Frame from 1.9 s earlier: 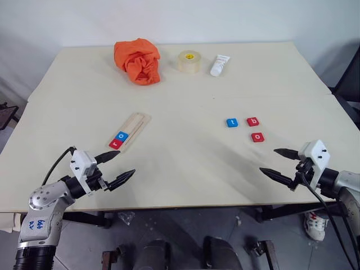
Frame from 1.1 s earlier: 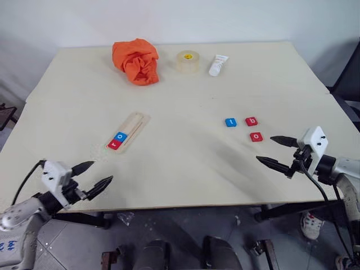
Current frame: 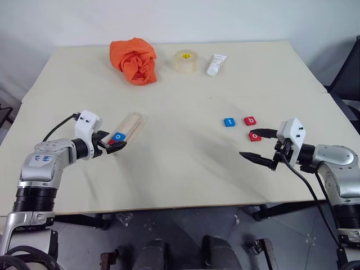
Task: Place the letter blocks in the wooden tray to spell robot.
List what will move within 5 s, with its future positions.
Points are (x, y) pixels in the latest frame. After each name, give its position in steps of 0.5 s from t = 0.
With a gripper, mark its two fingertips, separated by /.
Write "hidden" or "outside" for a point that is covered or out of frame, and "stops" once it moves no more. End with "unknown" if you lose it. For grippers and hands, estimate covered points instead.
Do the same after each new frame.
wooden tray: (127, 133) (129, 132) (132, 132) (166, 142) (195, 158) (201, 165) (201, 165) (201, 165) (200, 165) stops
red letter r block: (112, 145) (115, 144) (117, 143) (148, 149) (174, 159) (179, 163) (179, 163) (179, 163) (178, 163) (175, 164) (174, 164)
blue letter o block: (118, 137) (121, 137) (124, 136) (158, 144) (186, 158) (191, 163) (190, 163) (191, 163) (189, 163) stops
left gripper: (110, 133)/(127, 142) (114, 135)/(131, 145) (116, 135)/(132, 144) (151, 140)/(161, 155) (181, 149)/(184, 169) (185, 149)/(187, 171) (176, 134)/(179, 160) (160, 148)/(161, 175) (160, 147)/(160, 174) (161, 151)/(163, 179) (160, 150)/(164, 179)
right gripper: (250, 131)/(239, 152) (250, 132)/(240, 154) (251, 131)/(240, 152) (256, 136)/(247, 159) (261, 141)/(253, 165) (268, 140)/(256, 162) (283, 132)/(264, 148) (281, 133)/(259, 143) (283, 124)/(261, 133) (264, 115)/(244, 119) (256, 116)/(242, 120)

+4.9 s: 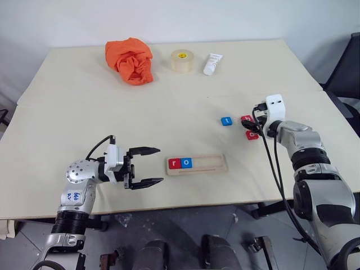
red letter b block: (247, 120) (251, 114) (250, 141) (248, 160) (247, 161) (248, 161) (245, 159) (226, 154) (208, 158) (200, 160) (200, 162)
left gripper: (160, 150)/(164, 179) (160, 150)/(163, 178) (159, 151)/(161, 178) (159, 150)/(160, 178) (159, 149)/(160, 176) (160, 147)/(161, 174) (157, 149)/(159, 176) (156, 152)/(157, 179) (151, 156)/(153, 183) (147, 156)/(150, 184) (147, 155)/(150, 183)
right gripper: (256, 117)/(241, 121) (258, 113)/(246, 117) (256, 140)/(245, 143) (256, 157)/(239, 161) (255, 154)/(239, 165) (250, 148)/(244, 169) (245, 152)/(242, 166) (226, 149)/(225, 160) (208, 151)/(208, 164) (199, 154)/(199, 166) (199, 154)/(200, 167)

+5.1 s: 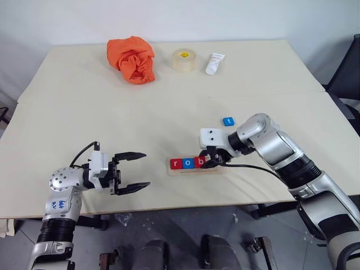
red letter o block: hidden hidden (255, 136) (256, 137) (258, 137) (255, 136) (252, 135) (250, 139) (248, 153) (241, 159) (240, 159)
left gripper: (147, 155)/(150, 183) (147, 153)/(151, 181) (151, 150)/(154, 178) (154, 146)/(156, 173) (153, 147)/(155, 173) (155, 150)/(155, 177) (154, 153)/(155, 180) (154, 154)/(154, 181) (154, 156)/(154, 184) (155, 154)/(155, 182) (158, 151)/(158, 179)
right gripper: (199, 155)/(200, 168) (201, 149)/(203, 170) (240, 127)/(231, 148) (291, 152)/(274, 167) (301, 150)/(281, 163) (277, 136)/(256, 144) (264, 131)/(244, 136) (256, 136)/(245, 139) (255, 149)/(242, 153) (253, 153)/(233, 161) (247, 154)/(238, 174)

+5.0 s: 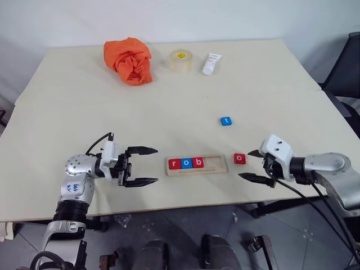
red letter o block: (240, 159) (237, 155) (234, 151) (218, 159) (212, 162) (210, 162) (209, 157) (208, 156) stops
left gripper: (158, 151)/(158, 179) (156, 152)/(157, 180) (154, 152)/(155, 180) (151, 156)/(153, 183) (150, 157)/(153, 185) (149, 158)/(152, 186) (149, 154)/(152, 183) (151, 152)/(154, 180) (150, 155)/(153, 183) stops
right gripper: (247, 154)/(238, 174) (241, 149)/(235, 166) (235, 144)/(232, 158) (217, 153)/(217, 166) (212, 155)/(212, 168) (207, 155)/(209, 169) (211, 144)/(212, 165) (214, 154)/(214, 157) (209, 158)/(208, 161) (210, 148)/(210, 151) (208, 141)/(208, 143)

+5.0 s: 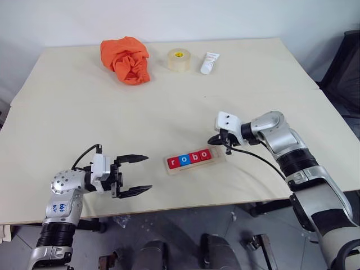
blue letter t block: hidden hidden (225, 121) (228, 121) (229, 122) (227, 121) (226, 121) (225, 121) (238, 136) (243, 154) (244, 157)
left gripper: (149, 157)/(152, 186) (149, 155)/(152, 183) (148, 152)/(152, 179) (149, 149)/(152, 177) (153, 148)/(156, 175) (152, 150)/(155, 177) (150, 154)/(153, 182) (150, 155)/(153, 183) (149, 155)/(151, 183) (152, 154)/(153, 182) (153, 154)/(154, 182)
right gripper: (208, 141)/(208, 143) (210, 144)/(210, 146) (214, 139)/(214, 141) (252, 142)/(247, 147) (295, 148)/(278, 160) (279, 135)/(259, 146) (242, 118)/(223, 125) (232, 117)/(218, 122) (244, 134)/(232, 137) (251, 150)/(235, 153) (251, 149)/(236, 165)

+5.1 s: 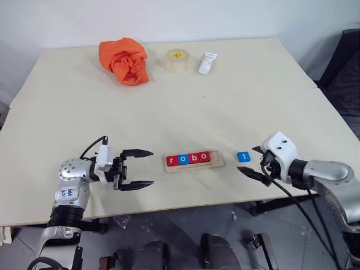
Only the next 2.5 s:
blue letter t block: (244, 157) (244, 157) (231, 154) (219, 151) (217, 153) (215, 155)
left gripper: (154, 154)/(154, 182) (159, 156)/(159, 185) stops
right gripper: (251, 148)/(236, 168) (240, 148)/(239, 170) (226, 148)/(226, 164) (213, 147)/(214, 157) (211, 149)/(212, 159) (209, 150)/(211, 160)

